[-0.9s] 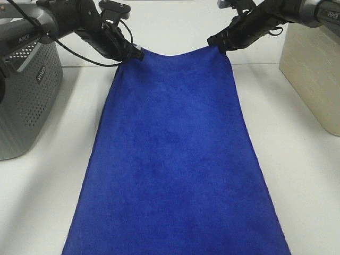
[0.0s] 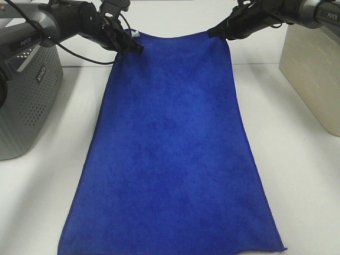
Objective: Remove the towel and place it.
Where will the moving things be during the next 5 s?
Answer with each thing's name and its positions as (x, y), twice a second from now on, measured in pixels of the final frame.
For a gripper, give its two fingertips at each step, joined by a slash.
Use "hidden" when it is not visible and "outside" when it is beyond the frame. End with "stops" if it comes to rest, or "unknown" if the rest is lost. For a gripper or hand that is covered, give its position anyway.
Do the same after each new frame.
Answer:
blue towel: (172, 159) (172, 164) (172, 168) stops
left gripper: (142, 49)/(140, 52) (143, 56)/(139, 58) (144, 63)/(139, 65) (141, 67)/(134, 70) (114, 48)/(87, 42) (91, 13)/(57, 8) outside outside outside outside outside
right gripper: (208, 33)/(211, 37) (207, 42)/(211, 46) (206, 52)/(211, 56) (204, 54)/(213, 56) (221, 30)/(251, 32) outside outside outside outside outside outside

